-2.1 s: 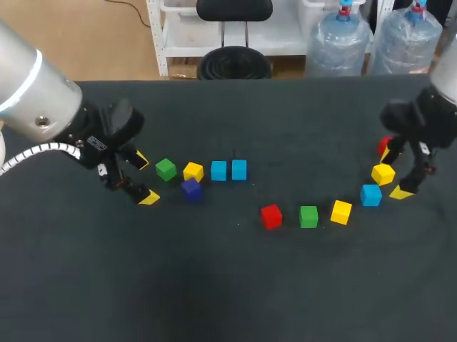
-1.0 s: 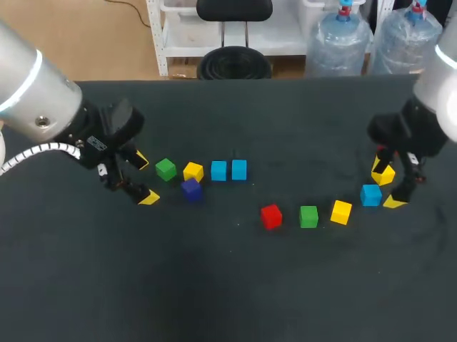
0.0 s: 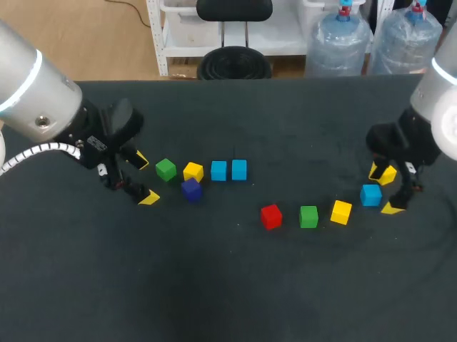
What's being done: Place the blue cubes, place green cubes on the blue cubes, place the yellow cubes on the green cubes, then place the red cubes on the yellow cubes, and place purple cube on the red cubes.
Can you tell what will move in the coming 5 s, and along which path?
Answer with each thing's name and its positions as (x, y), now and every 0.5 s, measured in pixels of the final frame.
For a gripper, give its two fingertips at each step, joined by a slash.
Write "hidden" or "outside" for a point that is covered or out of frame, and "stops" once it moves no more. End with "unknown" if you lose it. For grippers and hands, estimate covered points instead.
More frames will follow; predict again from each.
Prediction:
light blue cube: (371, 195) (371, 195) (369, 193) (366, 186) (350, 177) (339, 173) (330, 174) (320, 175) (303, 169) (285, 167) (277, 171)
yellow cube: (385, 174) (385, 174) (385, 174) (385, 174) (385, 174) (385, 174) (385, 174) (385, 174) (379, 171) (370, 173) (364, 177)
robot's right gripper: (386, 211)/(375, 179) (382, 207)/(372, 180) (376, 199)/(372, 188) (374, 192)/(370, 181) (354, 182)/(351, 172) (349, 179)/(345, 168) (349, 179)/(346, 168) (332, 183)/(328, 173) (309, 174)/(305, 164) (292, 169)/(289, 159) (283, 176)/(281, 166)

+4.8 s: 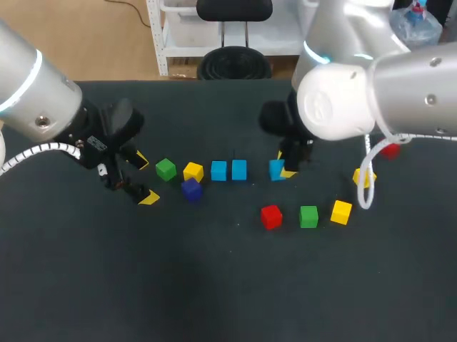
light blue cube: (278, 170) (276, 173) (275, 172) (268, 168) (264, 168) (261, 168) stops
robot's right gripper: (285, 175)/(282, 165) (284, 178)/(282, 168) (283, 177)/(280, 167) (275, 173)/(273, 163) (270, 176)/(269, 165) (268, 176)/(267, 165) stops

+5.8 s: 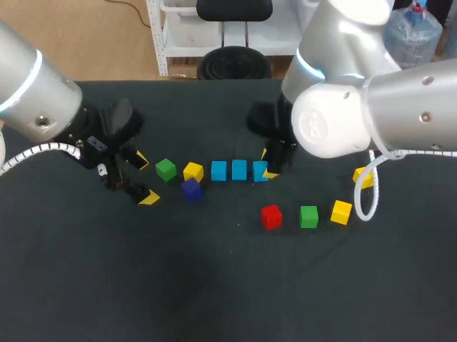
robot's right gripper: (268, 176)/(267, 161) (267, 176)/(266, 163) (267, 175)/(266, 162) (265, 175)/(264, 162) (273, 174)/(272, 160) (285, 187)/(284, 171) (303, 201)/(300, 183) (319, 218)/(313, 196) (321, 231)/(315, 203) (320, 232)/(314, 206) (318, 231)/(313, 209)

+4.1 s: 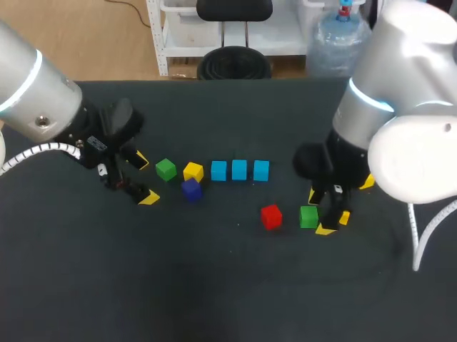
green cube: (308, 217) (308, 217) (308, 217) (307, 210) (302, 188) (289, 163) (273, 159) (261, 159) (254, 159) (252, 159) (251, 160)
robot's right gripper: (321, 232)/(315, 204) (320, 232)/(313, 207) (318, 229)/(313, 210) (315, 222)/(312, 210) (311, 196)/(310, 184) (296, 170)/(294, 159) (280, 166)/(278, 154) (269, 165)/(268, 154) (261, 165)/(259, 154) stops

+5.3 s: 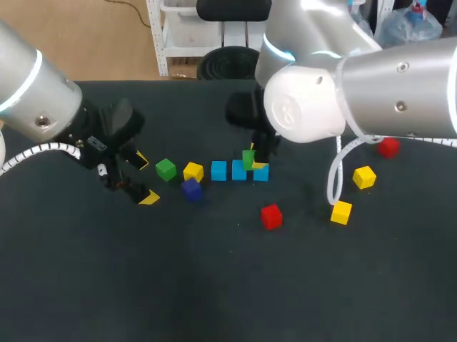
robot's right gripper: (257, 166)/(256, 155) (257, 166)/(256, 155) (257, 166)/(256, 155) (257, 166)/(256, 155) (257, 167)/(255, 153) (258, 174)/(255, 145) (274, 167)/(271, 137) (290, 165)/(286, 134) (300, 165)/(296, 134) (317, 166)/(314, 133) (323, 171)/(318, 138)

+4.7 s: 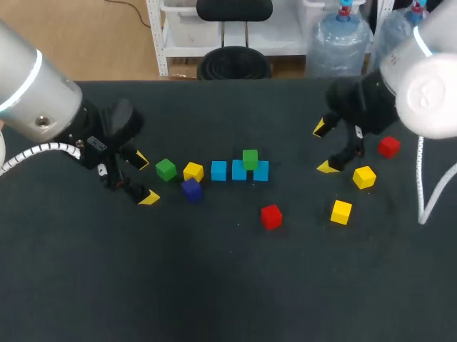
robot's left gripper: (143, 166)/(153, 199) (143, 166)/(152, 199) (159, 156)/(152, 193) (180, 145)/(163, 178) (182, 143)/(161, 170) (177, 150)/(153, 172) (175, 152)/(151, 174) (175, 154)/(152, 176) (178, 153)/(157, 175) (175, 157)/(158, 175) (168, 160)/(161, 168)

